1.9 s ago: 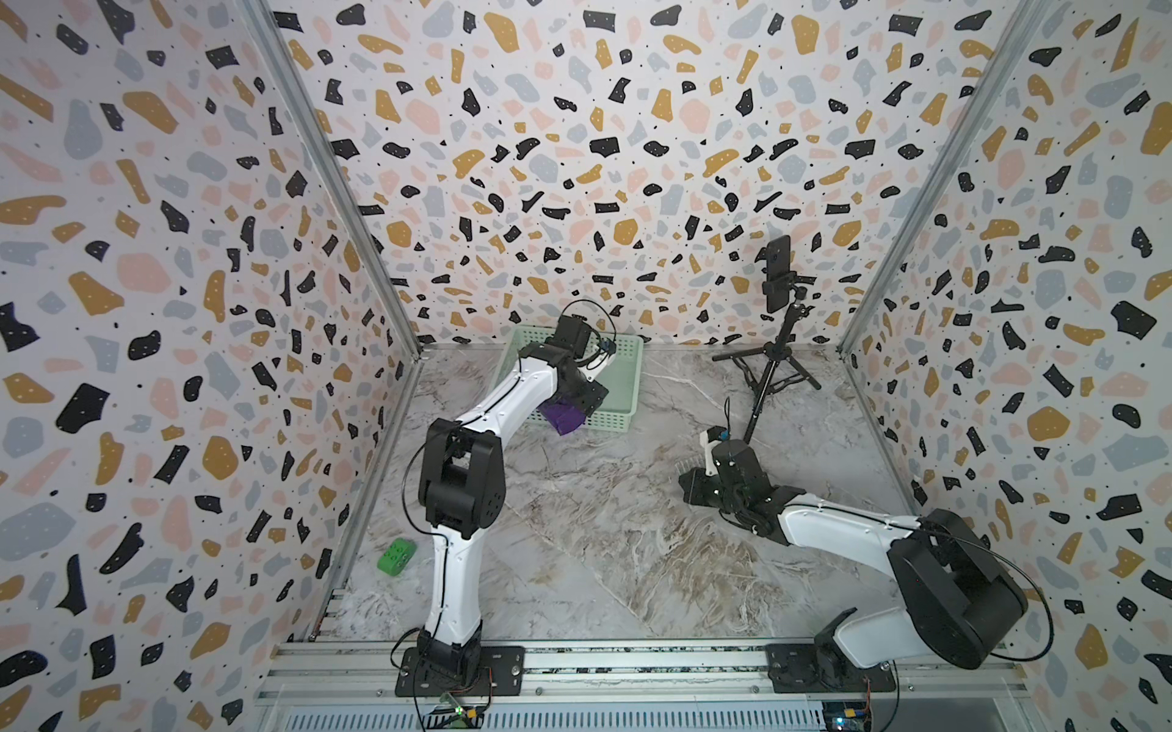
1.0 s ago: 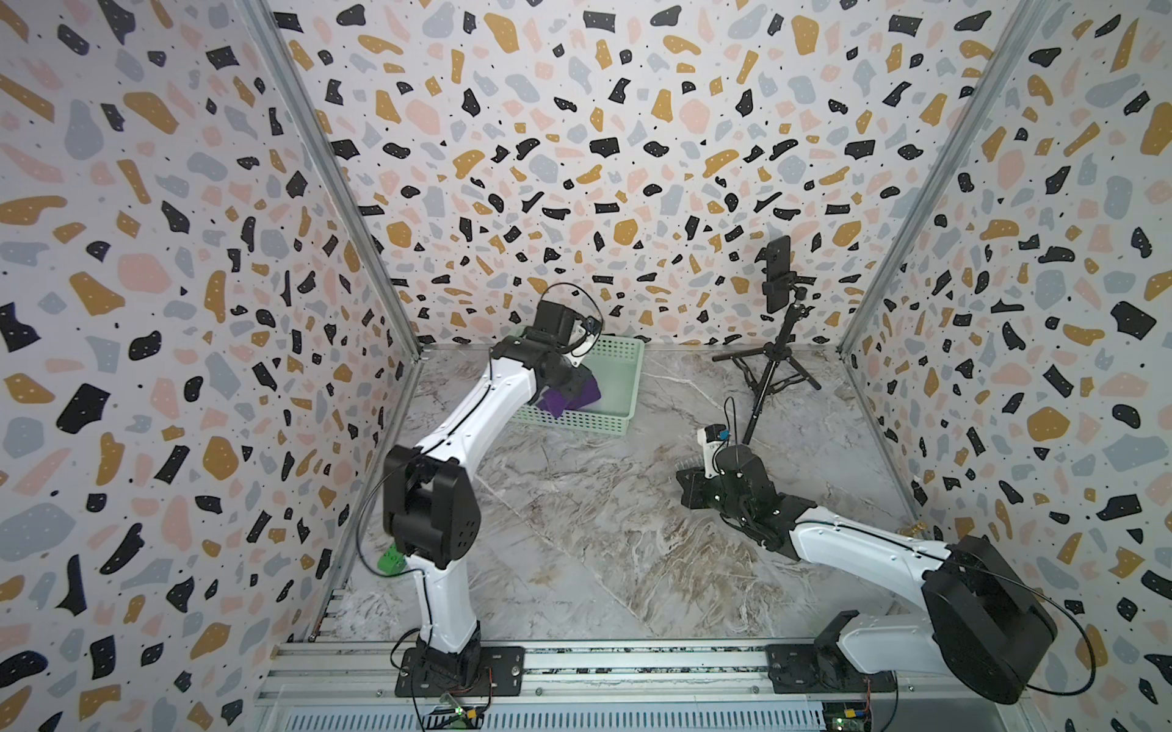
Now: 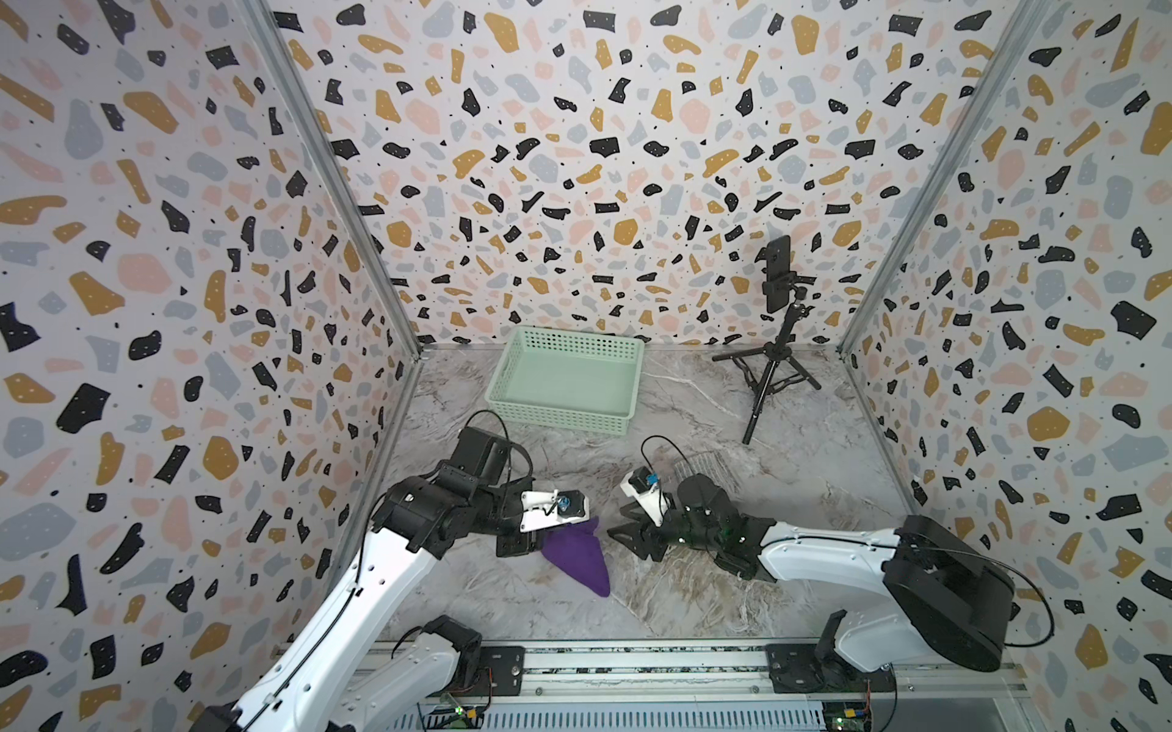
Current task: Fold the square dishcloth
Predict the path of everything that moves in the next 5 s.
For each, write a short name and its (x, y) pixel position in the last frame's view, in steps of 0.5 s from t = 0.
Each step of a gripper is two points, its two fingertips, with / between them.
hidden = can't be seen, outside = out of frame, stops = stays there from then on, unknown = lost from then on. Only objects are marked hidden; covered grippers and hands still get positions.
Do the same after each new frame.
purple dishcloth: (577, 554) (576, 564) (583, 574) (560, 614) (569, 593) (579, 566) (590, 540) (597, 558) stops
robot's left gripper: (563, 523)/(563, 524) (567, 528)/(567, 529) (559, 556)/(558, 558) (554, 571)/(553, 572) (555, 553)/(555, 555) (554, 455)/(554, 456) (521, 578)/(516, 598) (542, 515)/(543, 531) (560, 542)/(561, 560) (562, 563)/(561, 575) (554, 574)/(552, 588)
robot's right gripper: (607, 534)/(620, 513) (587, 572)/(588, 552) (591, 557)/(594, 541) (584, 584)/(589, 553) (581, 552)/(581, 551) (623, 440)/(623, 439) (631, 591)/(632, 590) (625, 545)/(638, 534) (627, 517)/(631, 516) (614, 503)/(615, 503) (663, 503)/(664, 503)

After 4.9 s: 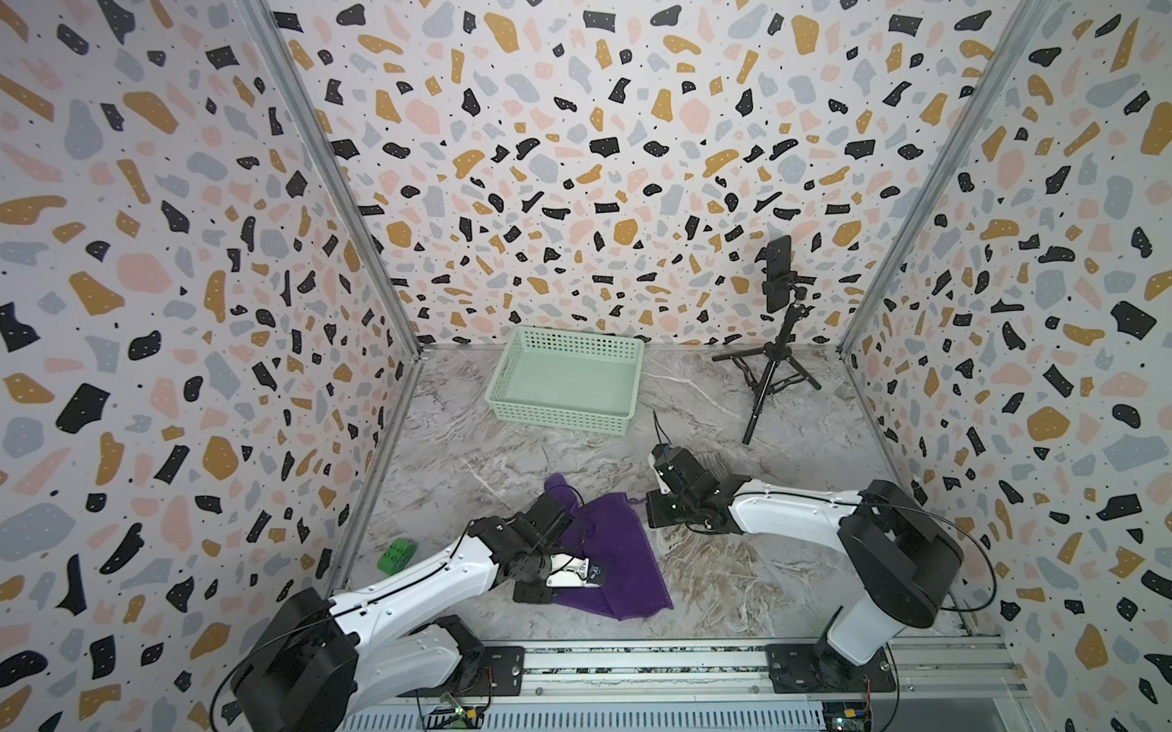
robot's left gripper: (556, 574)/(555, 588) (538, 581)/(535, 596) (559, 565)/(557, 579) (552, 563)/(550, 577) (519, 575)/(517, 588) (565, 507)/(565, 520) (564, 474)/(566, 483) (553, 465)/(555, 474) (551, 468)/(554, 483) (520, 582)/(513, 606) (525, 586)/(520, 601)
robot's right gripper: (650, 507)/(650, 507) (612, 501)/(613, 501) (626, 511)/(626, 511) (649, 506)/(652, 506) (643, 490)/(650, 489) (700, 471)/(706, 473) (672, 485)/(688, 483) (672, 493)/(672, 493) (678, 445)/(678, 445) (650, 543)/(668, 523) (655, 615)/(664, 589)

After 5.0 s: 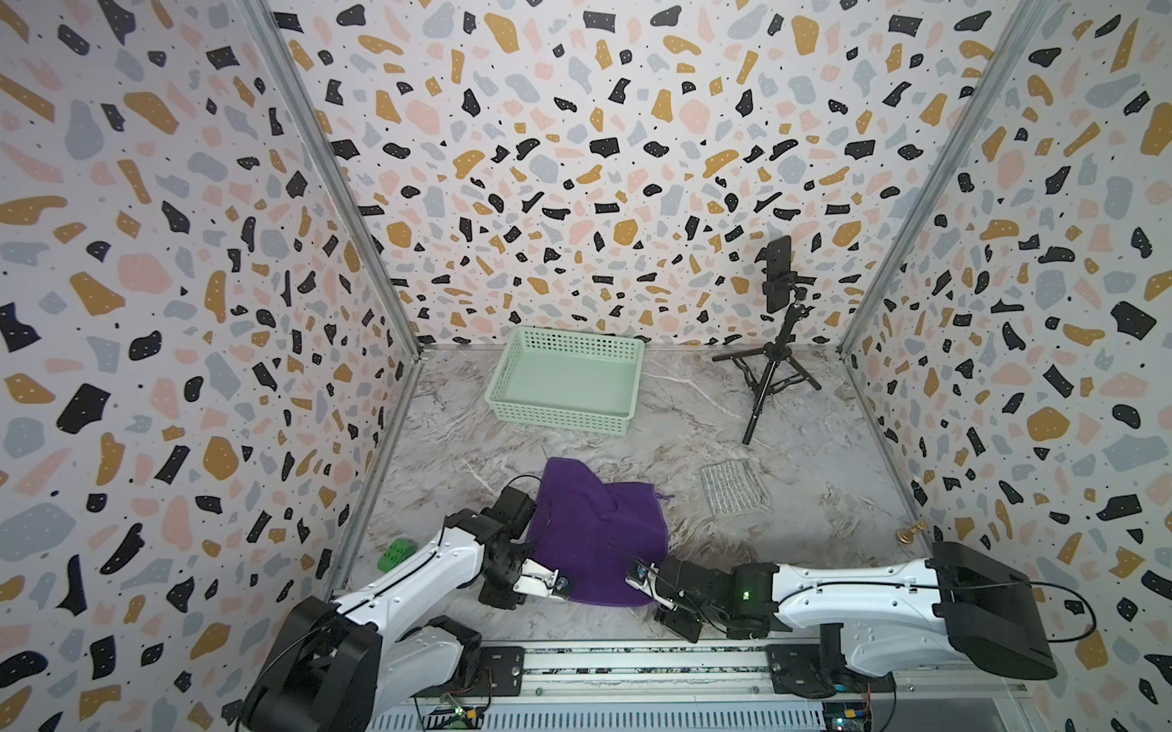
purple dishcloth: (597, 534) (597, 533) (595, 523) (595, 512) (652, 489) (661, 489) (672, 476) (676, 470) (646, 489) (654, 485) (661, 479)
robot's left gripper: (525, 586)/(520, 601) (523, 580)/(522, 580) (523, 565)/(523, 565) (522, 541)/(522, 542) (535, 388)/(536, 389) (586, 545)/(584, 556) (654, 528)/(651, 542) (670, 536)/(669, 536) (561, 511)/(561, 512) (605, 515)/(602, 526) (628, 514)/(628, 515)
robot's right gripper: (655, 615)/(664, 589) (660, 591)/(660, 591) (664, 572)/(664, 571) (667, 536)/(667, 535) (662, 408)/(662, 408) (685, 464)/(685, 464) (726, 439)/(727, 439) (721, 440)/(722, 440) (702, 468)/(703, 468) (696, 434)/(696, 434) (715, 431)/(716, 431)

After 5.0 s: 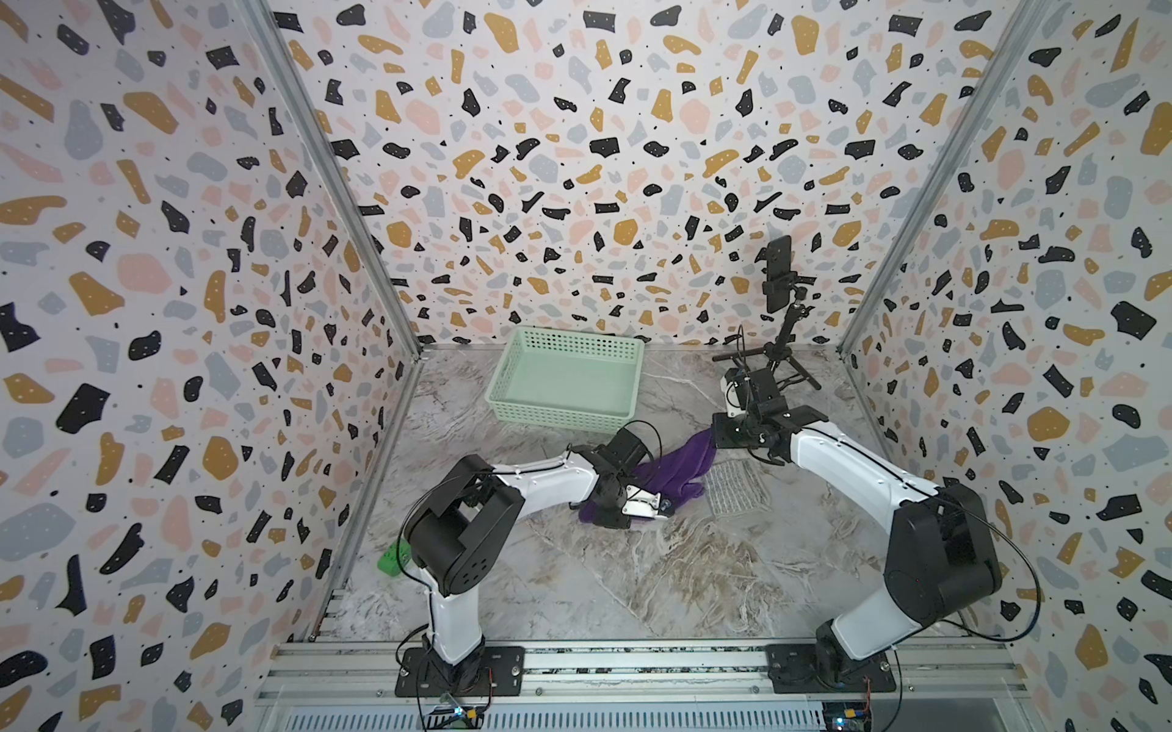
purple dishcloth: (661, 479) (624, 505) (621, 512) (619, 508) (619, 507) (603, 501) (609, 439) (601, 523) (589, 579) (585, 581) (578, 574)
robot's left gripper: (628, 514)/(628, 515) (534, 499)/(534, 499) (594, 547)/(585, 568) (611, 557)/(600, 584) (606, 557)/(605, 557) (562, 465)/(562, 466) (547, 371)/(547, 371) (526, 548)/(526, 549) (522, 585)/(522, 586) (526, 547)/(526, 547) (516, 501)/(518, 537)
robot's right gripper: (715, 431)/(716, 431) (678, 477)/(678, 477) (678, 499)/(679, 499) (684, 509)/(684, 509) (684, 508)/(684, 508) (680, 483)/(680, 483) (674, 399)/(675, 399) (679, 565)/(679, 564) (664, 595)/(664, 595) (662, 553)/(662, 553) (664, 531)/(678, 520)

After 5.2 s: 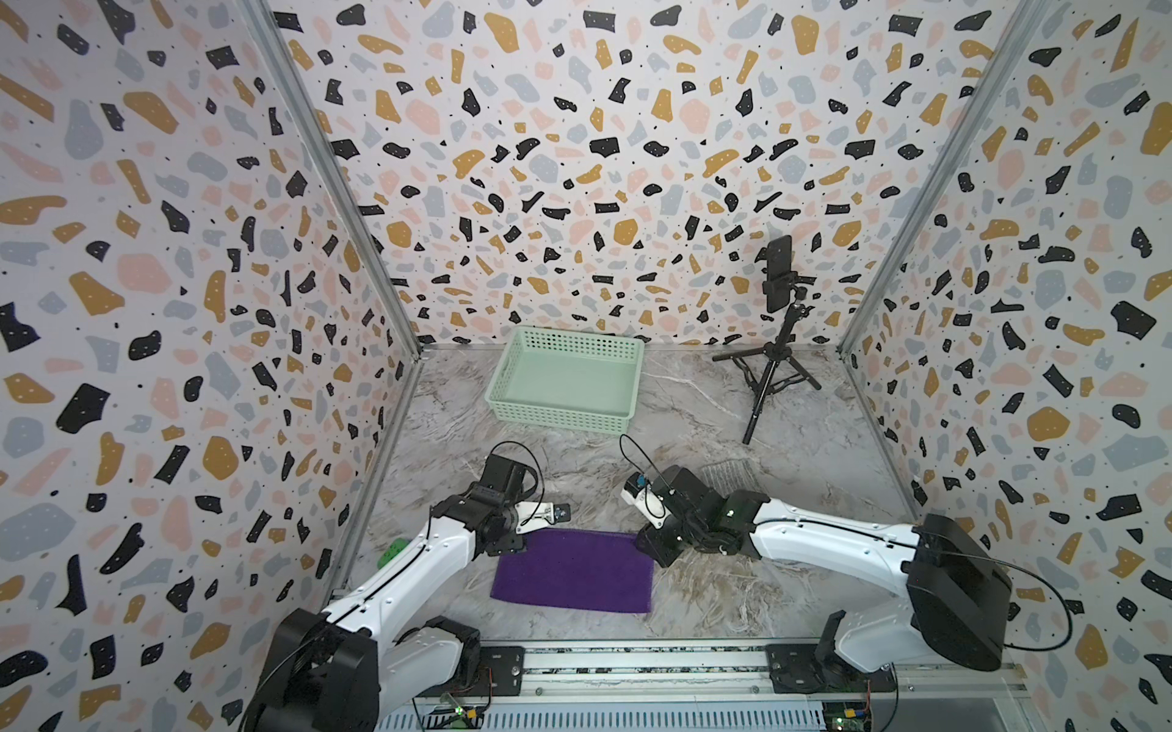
purple dishcloth: (575, 571) (575, 560) (583, 539) (590, 534) (592, 533) (593, 530) (592, 532) (599, 551) (600, 547) (611, 526) (615, 521)
robot's left gripper: (514, 499)/(516, 537) (510, 488)/(516, 523) (534, 451)/(539, 486) (529, 479)/(533, 521) (517, 493)/(518, 528) (519, 485)/(517, 523) (513, 475)/(513, 504) (553, 442)/(554, 471) (538, 437)/(547, 475) (588, 585)/(576, 618) (604, 577)/(595, 605)
robot's right gripper: (636, 545)/(643, 538) (638, 553)/(639, 553) (655, 552)/(661, 549) (644, 530)/(658, 524) (658, 561)/(664, 558) (650, 524)/(659, 520) (661, 550)/(662, 549) (647, 594)/(654, 589) (604, 496)/(605, 496) (625, 475)/(625, 475) (633, 478)/(633, 478)

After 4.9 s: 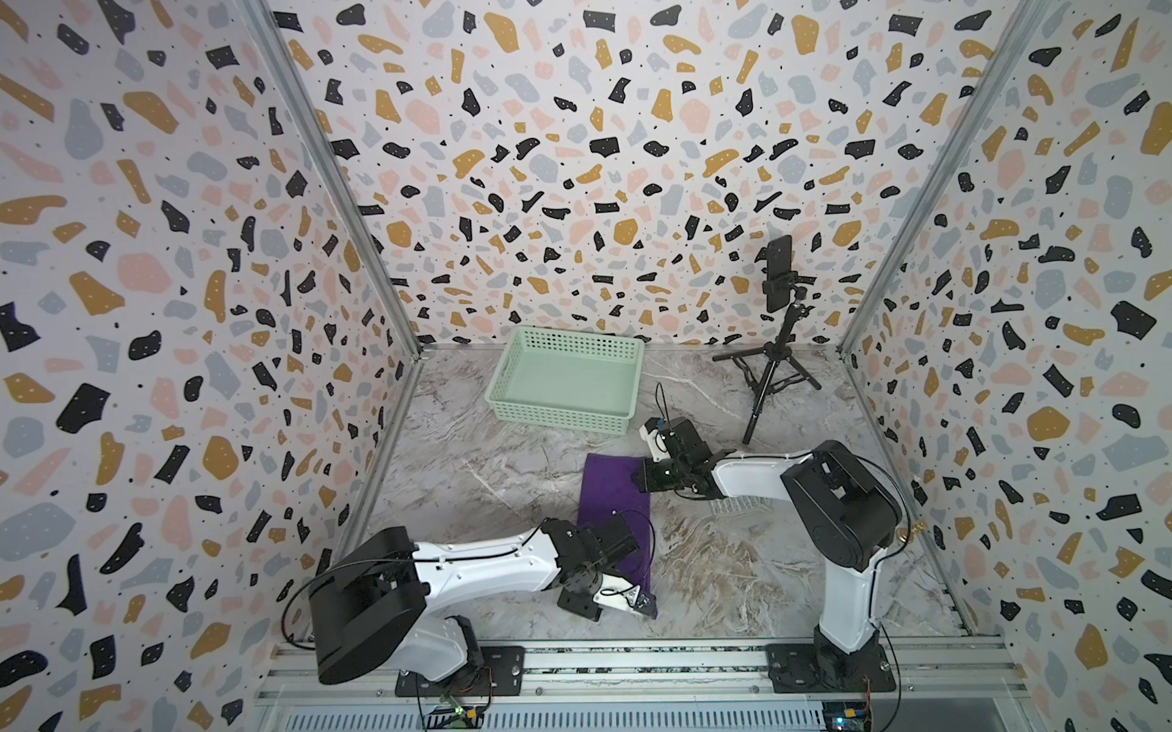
purple dishcloth: (615, 522) (615, 518) (606, 536) (595, 560) (601, 558) (603, 553) (603, 545) (603, 540) (604, 535) (606, 530) (613, 529)
robot's left gripper: (603, 579)/(593, 609) (607, 575)/(607, 576) (590, 595)/(589, 596) (571, 608)/(570, 609) (581, 580)/(580, 581) (603, 541)/(602, 542) (609, 500)/(604, 518) (596, 472)/(592, 501) (583, 486)/(584, 500) (573, 461)/(579, 486) (565, 528)/(568, 549)
robot's right gripper: (633, 478)/(633, 478) (635, 480)/(635, 480) (616, 495)/(619, 494) (597, 574)/(599, 572) (620, 528)/(621, 528) (651, 497)/(655, 496) (658, 504)/(662, 504) (661, 499)/(666, 498) (626, 527)/(628, 527) (624, 526)/(627, 525) (622, 556)/(624, 556)

